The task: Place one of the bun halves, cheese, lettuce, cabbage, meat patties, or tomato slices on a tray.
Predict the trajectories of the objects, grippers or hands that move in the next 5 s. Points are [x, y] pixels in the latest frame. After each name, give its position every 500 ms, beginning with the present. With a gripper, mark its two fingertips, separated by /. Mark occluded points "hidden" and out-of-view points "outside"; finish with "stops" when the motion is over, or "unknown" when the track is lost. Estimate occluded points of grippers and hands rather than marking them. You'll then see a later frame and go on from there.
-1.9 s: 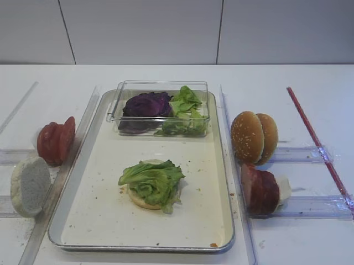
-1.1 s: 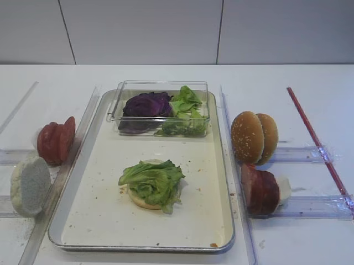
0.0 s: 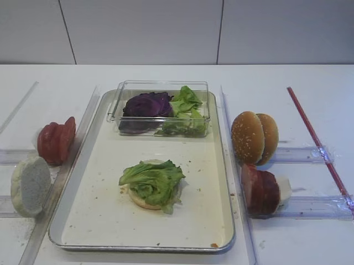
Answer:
robot's left gripper: outside outside outside [9, 74]/[39, 77] [37, 103]/[64, 104] [52, 107]/[78, 109] [60, 122]/[84, 123] [64, 129]/[87, 130] [67, 129]/[77, 130] [67, 130]/[69, 130] [65, 131]/[67, 131]

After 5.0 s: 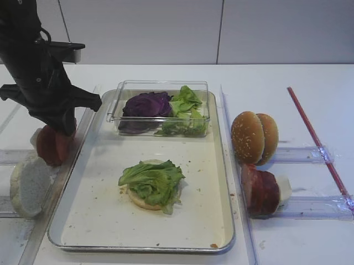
red tomato slice: [66, 139] [64, 133] [55, 116] [33, 99] [9, 111] [42, 115] [85, 119] [115, 124] [128, 119] [138, 129] [141, 144]
robot's left gripper: [65, 131]/[67, 131] [63, 123]/[65, 123] [54, 106]/[56, 106] [33, 86]/[36, 86] outside/[1, 98] [45, 110]/[48, 109] [83, 110]/[85, 110] [114, 113]/[116, 112] [122, 104]/[123, 103] [134, 119]/[135, 118] [136, 135]/[136, 133]

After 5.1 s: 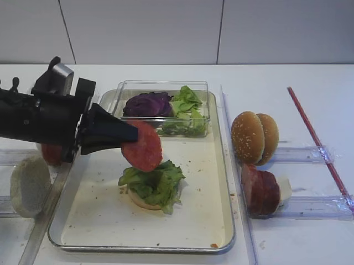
red tomato slice: [142, 146] [144, 151] [148, 155] [149, 167] [150, 174] stops
robot's left gripper: [136, 138]/[137, 136] [138, 142]/[139, 141] [144, 147]/[144, 145] [146, 157]/[147, 156] [144, 166]/[145, 165] [142, 166]/[150, 153] [141, 163]/[151, 147] [140, 149]/[150, 136] [142, 137]/[151, 126] [131, 128]/[143, 127] [92, 113]/[109, 113]

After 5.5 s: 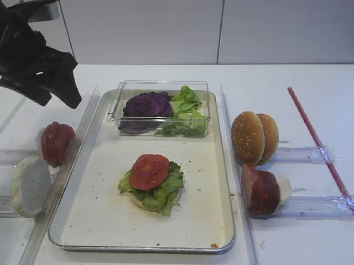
robot's left gripper: [50, 102]/[72, 103] [13, 109]/[38, 112] outside/[8, 66] outside outside stops

